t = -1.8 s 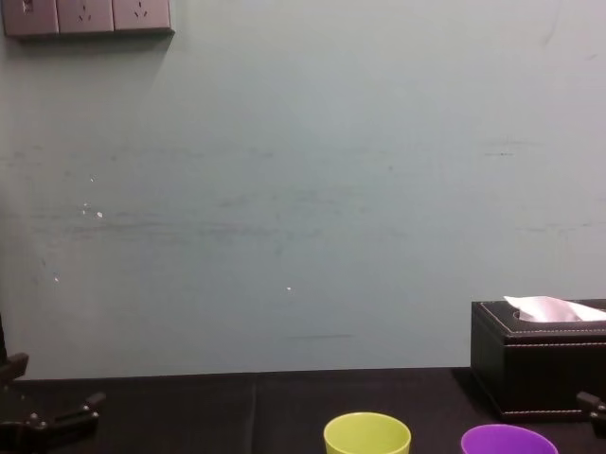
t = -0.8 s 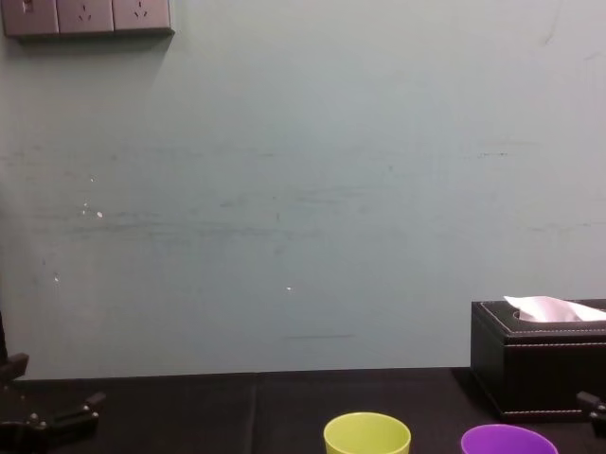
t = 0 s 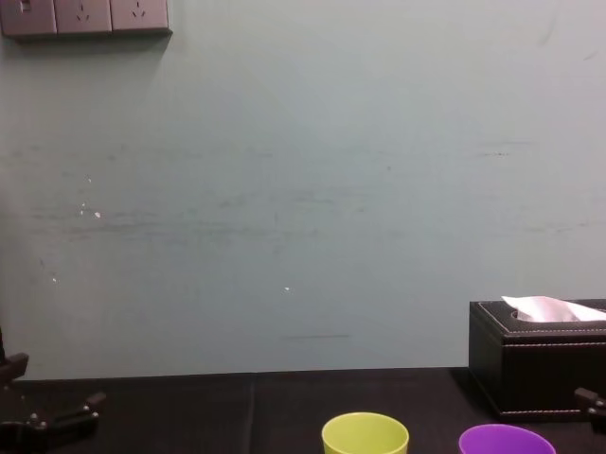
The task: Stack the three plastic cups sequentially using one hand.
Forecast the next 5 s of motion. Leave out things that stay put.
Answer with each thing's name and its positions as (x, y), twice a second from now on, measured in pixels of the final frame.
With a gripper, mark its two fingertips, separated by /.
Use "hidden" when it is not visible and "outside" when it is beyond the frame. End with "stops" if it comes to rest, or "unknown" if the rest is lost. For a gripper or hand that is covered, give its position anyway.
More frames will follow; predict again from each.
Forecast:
right gripper: (578, 395)/(604, 360) (597, 383)/(604, 350) outside outside outside outside outside outside outside outside outside

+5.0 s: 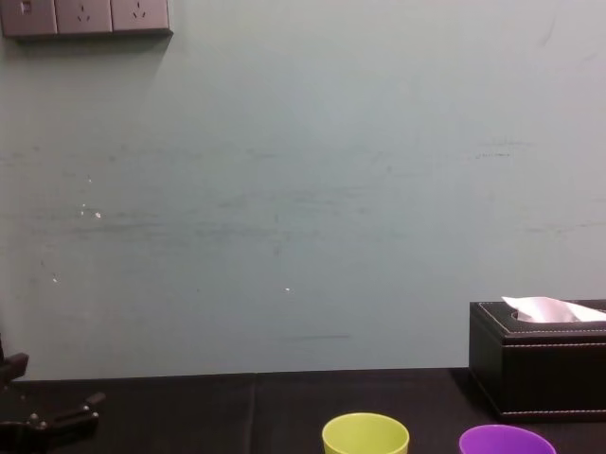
purple plastic cup: (508, 449) (508, 449) (508, 449) (507, 449) (507, 449) (507, 449) (506, 449) (510, 445) (522, 414) (481, 335) (418, 328)
right gripper: outside outside outside (491, 452)/(549, 452) (485, 452)/(536, 452) (479, 452)/(523, 452) (478, 452)/(519, 452) (482, 452)/(523, 444) (494, 421)/(537, 385) (452, 328)/(497, 299) (387, 321)/(430, 291)

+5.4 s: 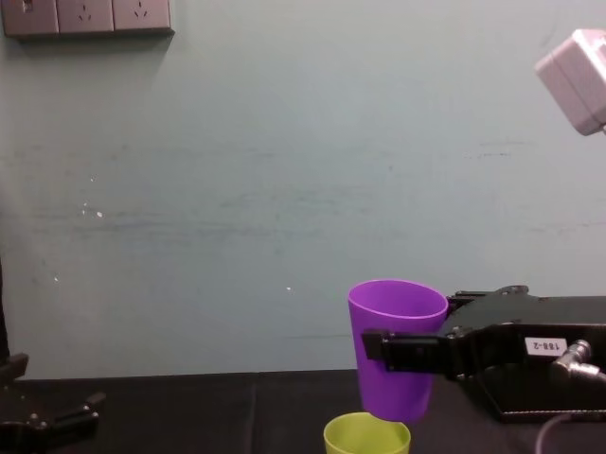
purple plastic cup: (397, 348) (389, 363) (381, 378) (376, 387) (371, 396) (368, 400) (366, 433) (365, 448) stops
right gripper: (365, 342)/(406, 311) (357, 358)/(398, 326) (349, 373)/(389, 340) (344, 382)/(383, 349) (339, 392)/(379, 358) (336, 397)/(376, 363) (331, 400)/(389, 361) (329, 402)/(397, 359) (351, 386)/(418, 344) (415, 392)/(479, 350) (497, 421)/(558, 378)

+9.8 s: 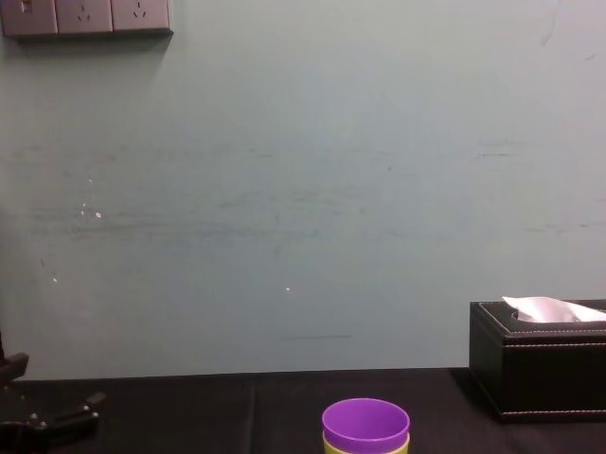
blue plastic cup: hidden hidden (445, 446) (426, 405) (407, 363) (390, 333) (382, 349) (376, 364) (374, 375) (372, 387) (369, 399)
right gripper: outside outside (419, 452)/(461, 445) (401, 409)/(440, 394) (384, 363)/(419, 343) (369, 330)/(400, 306) (360, 346)/(390, 320) (353, 361)/(382, 333) (351, 373)/(380, 345) (349, 385)/(379, 356) (347, 392)/(385, 361)

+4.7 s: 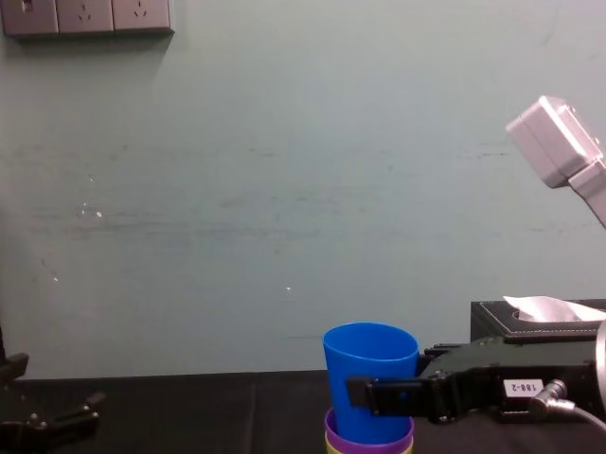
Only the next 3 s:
blue plastic cup: (371, 392) (368, 404) (366, 420) (366, 441) stops
right gripper: (348, 390)/(378, 360) (346, 393)/(390, 361) (344, 396)/(402, 361) (349, 389)/(413, 353) (388, 372)/(451, 339) (505, 362)/(567, 329) (540, 400)/(604, 363)

